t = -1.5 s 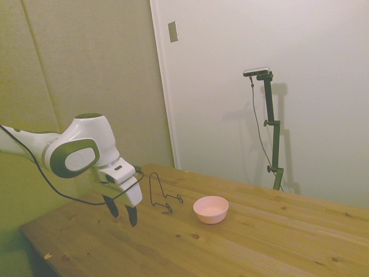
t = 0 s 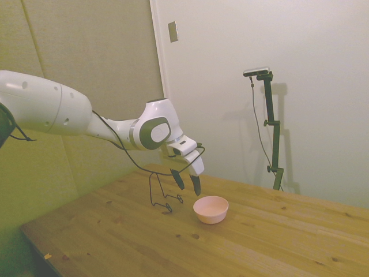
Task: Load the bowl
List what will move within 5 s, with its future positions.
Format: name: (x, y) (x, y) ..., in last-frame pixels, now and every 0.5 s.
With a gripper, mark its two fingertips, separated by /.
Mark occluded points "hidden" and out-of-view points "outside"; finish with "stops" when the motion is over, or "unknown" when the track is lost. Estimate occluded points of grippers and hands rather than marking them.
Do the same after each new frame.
pink bowl: (211, 209) (211, 209) (211, 209) (211, 209) (212, 211) (196, 193) (176, 184) (169, 179) (165, 179) (164, 183) (162, 186)
gripper: (198, 193)/(184, 187) (202, 204)/(189, 199) (205, 207)/(192, 201) (204, 206)/(196, 203) (202, 205)/(201, 205) (196, 189)/(196, 189) (164, 173)/(164, 173) (160, 168)/(160, 168) (156, 167)/(156, 167) (157, 171)/(157, 171) (155, 174)/(155, 174)

